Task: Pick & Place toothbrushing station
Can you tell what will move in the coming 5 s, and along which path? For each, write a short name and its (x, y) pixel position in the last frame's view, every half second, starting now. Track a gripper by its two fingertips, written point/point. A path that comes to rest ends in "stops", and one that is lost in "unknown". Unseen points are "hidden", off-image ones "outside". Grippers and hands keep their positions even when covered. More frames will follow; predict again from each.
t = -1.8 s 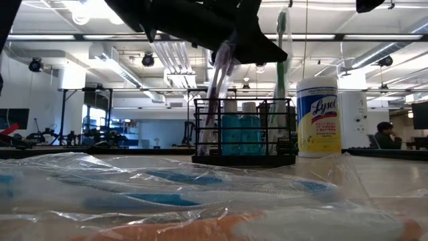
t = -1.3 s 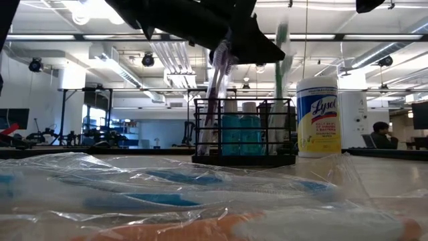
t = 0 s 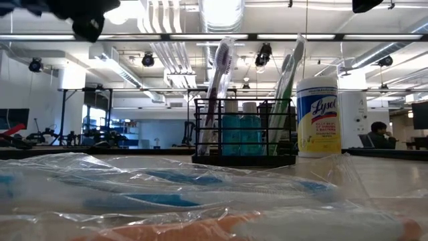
robot's left gripper: outside (79, 15)/(79, 15) (79, 39)/(78, 39) (79, 40)/(78, 39) (79, 41)/(78, 40) (83, 40)/(82, 39) (83, 40)/(82, 39) (83, 44)/(82, 43) stops
robot's right gripper: outside outside (298, 11)/(297, 12) outside outside (105, 12)/(112, 18) outside/(39, 56) (96, 106)/(138, 115) (137, 177)/(169, 171) (138, 164)/(165, 158) (119, 128)/(150, 133)

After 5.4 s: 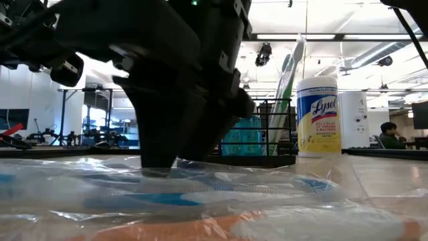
wrapped blue and white toothbrush: (201, 178) (185, 155) hidden hidden hidden (320, 5) (335, 24) (314, 22) (285, 13) (255, 5) (238, 3)
robot's left gripper: (82, 45)/(81, 44) (82, 44)/(81, 43) (83, 42)/(82, 41) (83, 42)/(82, 41) (83, 38)/(82, 37) (85, 27)/(84, 27) (87, 27)/(86, 27) (97, 24)/(96, 23) outside outside outside
robot's right gripper: (151, 184)/(180, 179) (161, 170)/(163, 170) (133, 22)/(135, 25) outside outside outside (329, 1)/(328, 3) (333, 20)/(331, 22) outside outside outside

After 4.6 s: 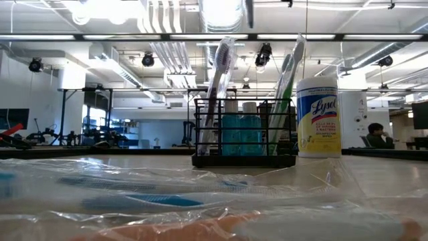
wrapped blue and white toothbrush: (249, 3) (235, 3) (230, 3) (230, 3) (218, 3) (200, 6) (190, 15) (199, 51) (208, 84) (210, 98) (209, 99)
robot's left gripper: outside outside outside outside outside outside outside (207, 24)/(207, 23) (214, 56)/(214, 56) (218, 78)/(218, 77) (215, 74)/(213, 72)
robot's right gripper: outside outside outside outside outside outside (304, 19)/(304, 19) stops

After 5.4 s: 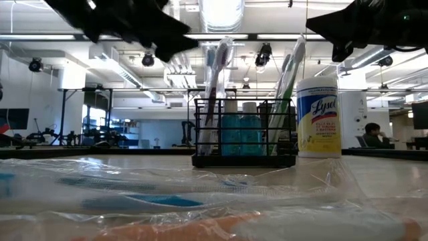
robot's left gripper: (193, 37)/(184, 26) (110, 20)/(105, 15) (94, 36)/(94, 35) (97, 56)/(97, 56) (97, 59)/(97, 59) (97, 60)/(96, 60) (98, 61)/(97, 60) stops
robot's right gripper: (305, 23)/(305, 23) (305, 25)/(305, 25) (305, 29)/(305, 29) (306, 28)/(306, 28) (299, 15)/(299, 15) outside outside outside outside outside (183, 85)/(193, 92)

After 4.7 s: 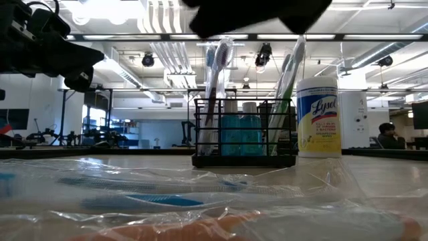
wrapped blue and white toothbrush: (137, 184) (137, 184) (137, 184) (138, 183) (143, 175) (137, 165) hidden hidden hidden hidden hidden
robot's left gripper: (100, 64)/(98, 62) (100, 64)/(98, 62) (100, 63)/(98, 61) (100, 63)/(98, 61) (100, 63)/(98, 61) (99, 60)/(97, 58) (103, 59)/(101, 56) (113, 30)/(106, 23) (141, 5)/outside outside outside
robot's right gripper: (182, 2)/(194, 30) (192, 108)/(200, 111) (221, 145)/(225, 141) (223, 177)/(224, 169) (228, 192)/(227, 185) (220, 124)/(220, 124) outside outside outside outside outside

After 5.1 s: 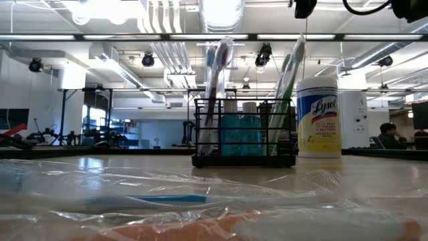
wrapped blue and white toothbrush: hidden hidden hidden hidden (175, 1) (183, 17) (197, 43) (204, 71) (207, 90) (205, 95) (205, 95)
robot's left gripper: outside outside outside outside outside outside (216, 26)/(216, 26) (226, 70)/(226, 70) (224, 64)/(227, 63) (203, 8)/outside (128, 13)/(127, 12)

